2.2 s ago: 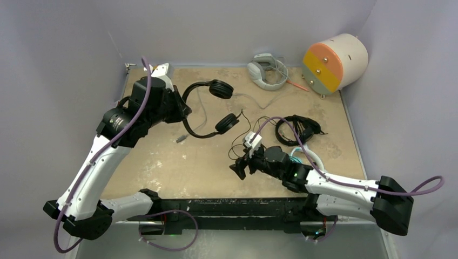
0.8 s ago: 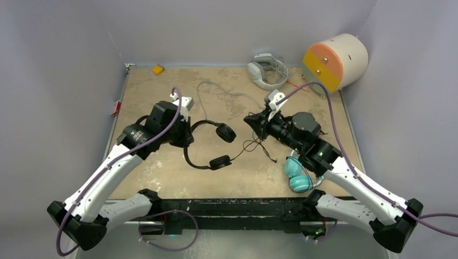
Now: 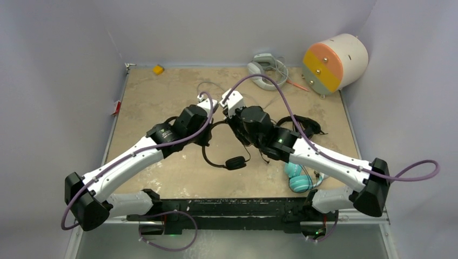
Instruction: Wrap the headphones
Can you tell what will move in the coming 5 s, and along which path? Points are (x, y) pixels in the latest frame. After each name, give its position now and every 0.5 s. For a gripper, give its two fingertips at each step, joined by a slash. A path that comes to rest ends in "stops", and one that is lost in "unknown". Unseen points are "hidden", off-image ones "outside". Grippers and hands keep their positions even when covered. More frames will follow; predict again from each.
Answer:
black headphones with thin cable: (225, 145) (225, 149) (225, 154) (227, 145) (227, 137) (216, 114) (206, 104) (203, 119) (207, 132) (215, 143) (224, 154)
robot's left gripper: (210, 136)/(211, 137) (211, 139)/(212, 140) (210, 141)/(211, 141) (211, 138)/(212, 139) (212, 135)/(213, 135) (196, 115)/(197, 115) (182, 106)/(183, 106) (179, 113)/(180, 113) (181, 125)/(182, 125) (193, 136)/(194, 136) (208, 143)/(208, 144)
robot's right gripper: (228, 113)/(228, 113) (233, 108)/(233, 108) (232, 120)/(234, 119) (230, 138)/(232, 136) (229, 142)/(233, 137) (219, 163)/(219, 163) (209, 165)/(209, 164) (209, 146)/(209, 146) (224, 128)/(226, 126) (237, 114)/(240, 110) (241, 124)/(245, 121)

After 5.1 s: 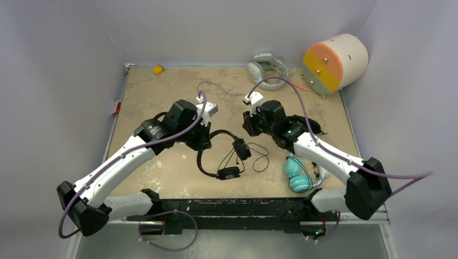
black headphones with thin cable: (225, 155) (226, 147) (227, 137) (228, 132) (226, 132) (222, 129) (221, 120) (217, 112) (204, 109) (199, 118) (207, 134)
robot's left gripper: (210, 145)/(211, 146) (215, 142)/(216, 143) (215, 131)/(216, 131) (216, 129)/(217, 129) (214, 130)/(214, 130) (207, 127)/(208, 127) (207, 117)/(208, 117) (197, 109)/(198, 108) (178, 109)/(179, 109) (174, 114)/(175, 114) (186, 126)/(187, 127)
robot's right gripper: (243, 125)/(247, 123) (253, 134)/(260, 130) (241, 141)/(249, 127) (232, 143)/(237, 127) (216, 135)/(217, 129) (231, 132)/(231, 132) (223, 159)/(223, 159) (214, 175)/(214, 173) (205, 154)/(205, 154) (215, 129)/(215, 129) (231, 118)/(231, 117)

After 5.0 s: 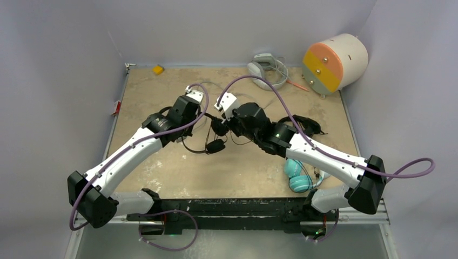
black headphones with thin cable: (207, 133) (215, 147) (223, 147) (224, 130) (213, 97) (207, 95) (205, 108) (202, 121) (207, 137) (211, 142) (216, 137)
robot's left gripper: (185, 126)/(186, 126) (197, 138)/(198, 138) (208, 141)/(209, 141) (213, 129)/(214, 130) (197, 100)/(198, 100) (175, 84)/(176, 84) (162, 99)/(163, 99) (174, 116)/(175, 116) (193, 133)/(194, 133) (197, 136)/(198, 137) (203, 132)/(204, 133)
robot's right gripper: (230, 118)/(230, 118) (236, 116)/(238, 114) (238, 125)/(240, 124) (240, 135)/(240, 135) (242, 151)/(242, 151) (241, 164)/(241, 164) (251, 132)/(251, 132) (242, 100)/(242, 100) (249, 67)/(249, 67) (263, 69)/(263, 69) (265, 91)/(265, 91)

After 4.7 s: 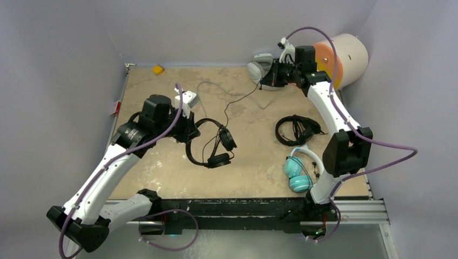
black headphones with thin cable: (213, 144) (218, 134) (211, 96) (192, 66) (182, 81) (201, 113) (215, 138) (224, 148) (231, 150) (228, 148) (224, 153)
robot's left gripper: (200, 133)/(201, 133) (207, 127)/(207, 127) (193, 92)/(194, 91) (174, 78)/(175, 77) (157, 89)/(158, 88) (175, 114)/(176, 114) (194, 132)/(195, 132) (207, 141)/(208, 142) (217, 151)/(218, 151) (213, 152)/(214, 152) (208, 157)/(208, 157)
robot's right gripper: (262, 81)/(262, 81) (263, 98)/(263, 98) (248, 125)/(248, 125) (243, 142)/(243, 142) (228, 141)/(228, 141) (223, 117)/(223, 117) (238, 102)/(238, 102) (241, 125)/(241, 125) (241, 140)/(241, 140) (241, 144)/(241, 144) (234, 152)/(234, 152)

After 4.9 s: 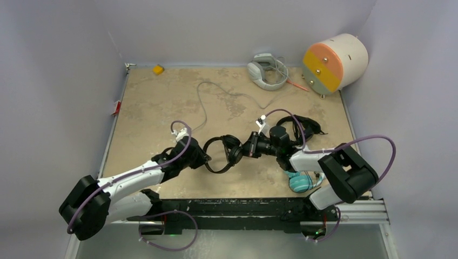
black headphones with thin cable: (224, 152) (223, 154) (225, 144) (226, 134) stops
robot's left gripper: (209, 157)/(210, 157) (203, 158)/(204, 158) (205, 149)/(206, 149) (203, 139)/(208, 138) (199, 142)/(215, 142) (188, 146)/(205, 145) (184, 139)/(205, 140) (169, 130)/(192, 129) (148, 128)/(171, 124) (147, 127)/(168, 125) (152, 120)/(173, 120)
robot's right gripper: (234, 152)/(234, 152) (236, 157)/(236, 157) (239, 158)/(240, 158) (244, 152)/(250, 152) (241, 137)/(254, 133) (256, 133)/(273, 126) (286, 130)/(306, 134) (312, 126)/(330, 137) (302, 131)/(322, 133) (295, 129)/(314, 129) (295, 126)/(314, 126)

